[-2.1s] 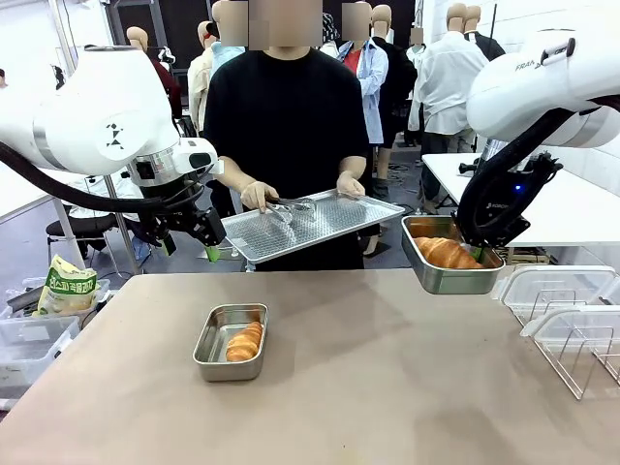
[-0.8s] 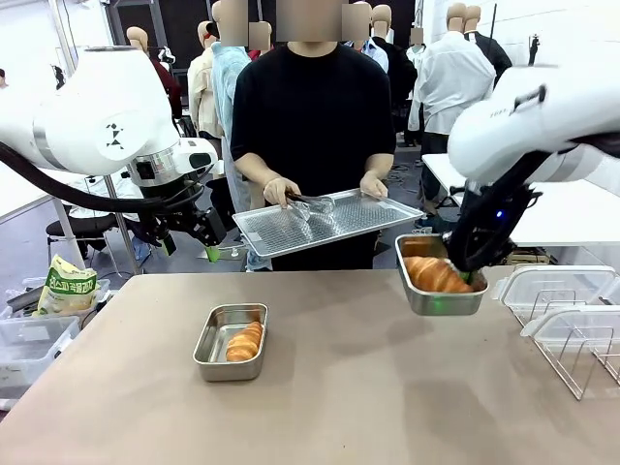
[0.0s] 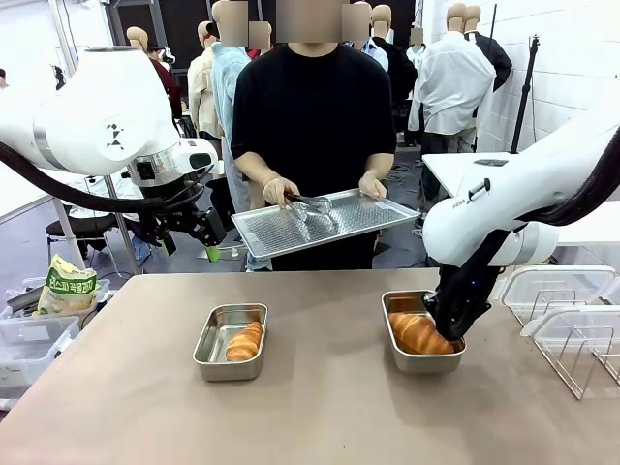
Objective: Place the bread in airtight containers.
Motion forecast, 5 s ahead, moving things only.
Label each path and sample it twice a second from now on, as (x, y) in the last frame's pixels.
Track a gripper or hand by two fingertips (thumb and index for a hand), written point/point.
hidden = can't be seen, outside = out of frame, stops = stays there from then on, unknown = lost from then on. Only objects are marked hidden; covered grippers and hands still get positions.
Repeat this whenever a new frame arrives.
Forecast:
metal baking tray: (324, 221) (324, 221) (324, 221) (324, 221) (325, 220) (327, 220) (328, 220) (334, 218) (411, 201) (475, 180) (496, 193)
metal tongs: (305, 204) (305, 204) (305, 204) (306, 204) (308, 203) (309, 203) (309, 203) (314, 201) (378, 191) (465, 177) (480, 190)
hand on the left: (298, 194)/(283, 208) (297, 194)/(283, 208) (297, 194)/(283, 208) (298, 194)/(284, 208) (300, 193)/(286, 207) (301, 193)/(287, 207) (301, 193)/(287, 207) (305, 191)/(292, 206) (354, 185)/(349, 200) (449, 182)/(445, 196) (468, 191)/(463, 204)
hand on the right: (379, 197)/(371, 202) (378, 197)/(371, 202) (378, 197)/(371, 202) (379, 196)/(372, 201) (380, 194)/(373, 201) (382, 193)/(375, 200) (382, 193)/(375, 200) (387, 191)/(379, 198) (419, 175)/(409, 181) (456, 160)/(449, 169) (469, 173)/(463, 180)
robot's right gripper: (445, 338)/(444, 338) (443, 347)/(442, 347) (449, 344)/(436, 343) (463, 335)/(429, 333) (471, 333)/(428, 330) (471, 333)/(428, 331) (471, 333)/(428, 331) (484, 298)/(439, 299) (514, 260)/(465, 258) (521, 254)/(471, 252) (573, 242)/(538, 259)

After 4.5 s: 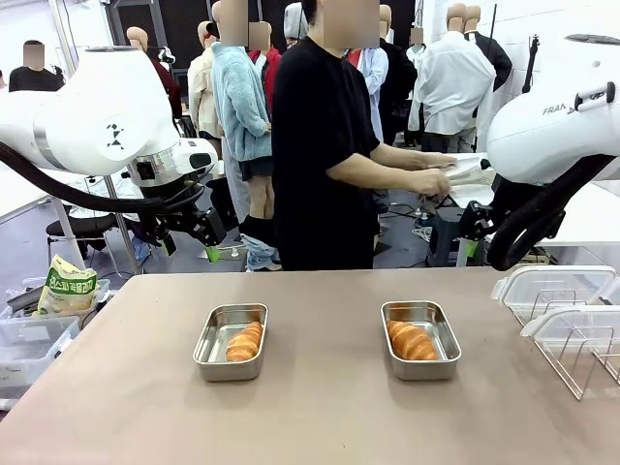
metal baking tray: (475, 180) (496, 193) (517, 207) (526, 209) stops
metal tongs: (465, 177) (480, 190) (496, 203) (501, 205) stops
hand on the left: (449, 182)/(445, 196) (468, 191)/(463, 204) (486, 201)/(482, 212) (482, 201)/(473, 212) (299, 249)/(289, 260) (246, 262)/(241, 272) (248, 264)/(242, 274) (262, 266)/(256, 276) (271, 266)/(263, 277) stops
hand on the right: (456, 160)/(449, 169) (469, 173)/(463, 180) (482, 186)/(477, 192) (473, 185)/(480, 185) (383, 237)/(390, 245) (370, 258)/(375, 264) (375, 259)/(380, 264) (380, 262)/(386, 268) stops
robot's right gripper: (521, 254)/(471, 252) (573, 242)/(538, 259) (572, 262)/(582, 297) outside outside outside outside outside (605, 287)/outside (591, 295)/(618, 334) (590, 307)/(618, 344)

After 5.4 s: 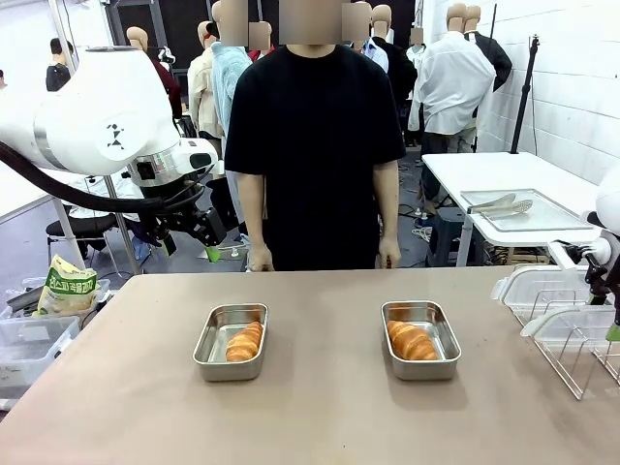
clear plastic lid: (589, 328) (590, 329) (591, 328) (592, 310) (595, 265) (598, 221) (520, 170) (438, 129) stops
hand on the left: (271, 266)/(263, 277) (274, 266)/(266, 278) (275, 267)/(267, 278) (275, 267)/(267, 278) (275, 267)/(267, 278) (274, 267)/(267, 278) (275, 267)/(267, 278) (275, 267)/(267, 278) (275, 267)/(267, 278) (281, 268)/(272, 279) (342, 192)/(347, 219)
hand on the right: (384, 264)/(390, 270) (385, 264)/(392, 270) (386, 264)/(392, 269) (385, 264)/(392, 269) (385, 264)/(392, 269) (385, 264)/(391, 269) (385, 264)/(391, 269) (385, 264)/(391, 269) (385, 264)/(391, 269) (386, 264)/(394, 269) (446, 181)/(456, 187)
robot's right gripper: (593, 313)/(613, 340) (595, 323)/(600, 330) (596, 323)/(598, 326) (614, 303)/(617, 306) outside outside (517, 116)/(520, 119) (447, 122)/(449, 125) stops

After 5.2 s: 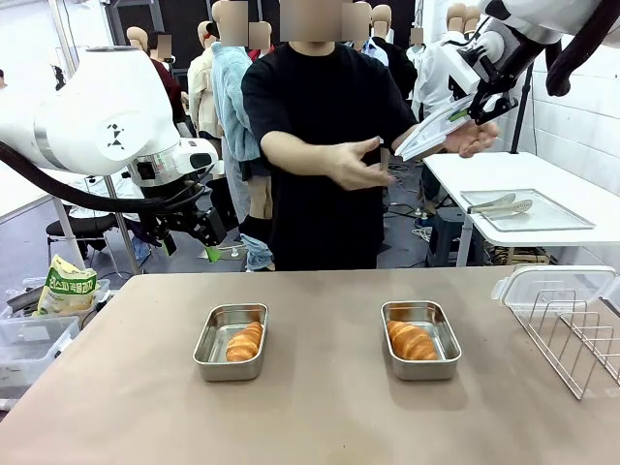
clear plastic lid: (438, 128) (438, 128) (438, 128) (438, 128) (438, 128) (436, 129) (434, 133) (431, 140) (429, 146) (427, 159) (418, 221)
hand on the left: (379, 140)/(394, 178) (402, 144)/(413, 154) (403, 144)/(413, 154) (403, 144)/(413, 154) (403, 144)/(413, 154) (402, 147)/(412, 156) (400, 151)/(410, 161) (396, 159)/(407, 168) (394, 165)/(404, 174) (392, 175)/(400, 186) (382, 220)/(381, 241)
hand on the right: (485, 125)/(497, 133) (464, 121)/(476, 128) (463, 121)/(474, 128) (463, 121)/(474, 128) (463, 121)/(474, 128) (462, 122)/(473, 129) (460, 124)/(472, 131) (458, 126)/(471, 134) (456, 128)/(470, 136) (454, 140)/(469, 148) (441, 199)/(459, 206)
robot's right gripper: (449, 118)/(451, 121) (449, 118)/(451, 121) (449, 118)/(451, 121) (449, 118)/(451, 121) (449, 118)/(451, 120) (448, 119)/(451, 122) (442, 122)/(458, 139) (435, 123)/(468, 155) stops

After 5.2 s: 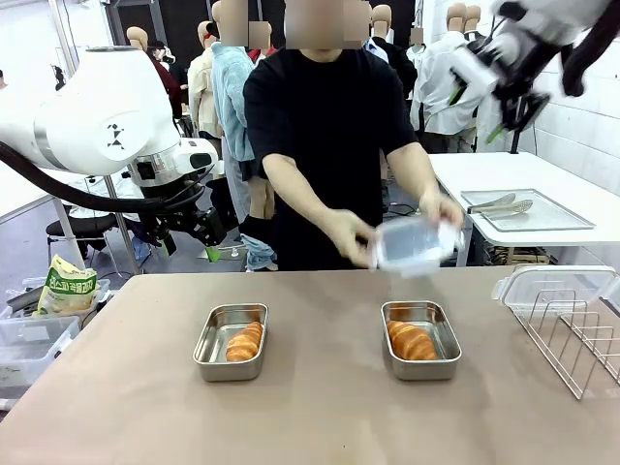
clear plastic lid: (415, 245) (423, 310) (424, 327) (424, 331) stops
hand on the left: (378, 237)/(373, 264) (388, 300)/(376, 323) (391, 315)/(378, 336) (391, 319)/(380, 338) (391, 322)/(382, 340) (391, 302)/(390, 324) (394, 275)/(404, 295) (395, 286)/(409, 299) (321, 275)/(325, 285) (253, 263)/(246, 274) (262, 267)/(255, 277)
hand on the right: (435, 222)/(455, 230) (441, 293)/(463, 300) (441, 309)/(464, 318) (441, 312)/(463, 324) (441, 315)/(461, 329) (438, 319)/(459, 334) (425, 337)/(447, 359) (414, 359)/(428, 383) (403, 295)/(417, 308) (387, 242)/(397, 246) (377, 262)/(383, 266)
robot's right gripper: (452, 106)/(486, 141) (562, 123)/(603, 161) (594, 227)/outside (602, 232)/outside stops

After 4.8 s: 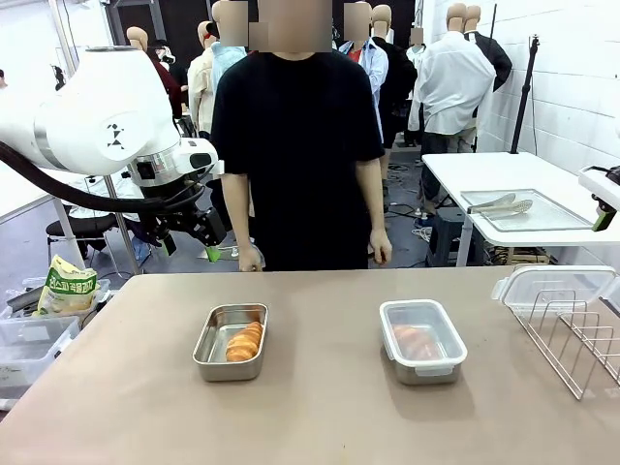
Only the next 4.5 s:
robot's right gripper: (601, 232)/outside (598, 232)/outside (571, 254)/(612, 287) (560, 256)/(592, 290) (550, 254)/(578, 285) (545, 264)/(573, 293) (542, 272)/(571, 300) (546, 282)/(563, 299) (551, 285)/(554, 288) (553, 281)/(555, 284)

